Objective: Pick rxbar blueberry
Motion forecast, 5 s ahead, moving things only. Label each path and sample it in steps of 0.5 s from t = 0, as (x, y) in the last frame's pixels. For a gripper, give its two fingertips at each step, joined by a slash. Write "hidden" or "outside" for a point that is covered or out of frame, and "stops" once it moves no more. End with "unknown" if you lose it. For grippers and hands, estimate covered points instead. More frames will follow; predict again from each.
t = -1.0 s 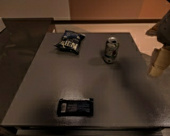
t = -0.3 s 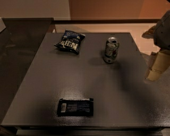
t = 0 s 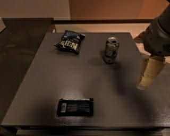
dark blue RXBAR snack bar: (75, 107) (75, 107) (75, 107) (75, 107) (75, 107) (75, 107) (75, 107) (76, 108) (76, 109) (74, 100) (72, 91)
robot gripper: (141, 88)/(134, 40) (131, 96)/(123, 48) (111, 111)/(100, 65) (101, 121)/(91, 75) (91, 129)/(83, 84) (84, 133)/(77, 89) (78, 131)/(73, 90) (75, 123)/(73, 98) (74, 118)/(73, 102) (72, 109)/(72, 93) (71, 100)/(70, 85)

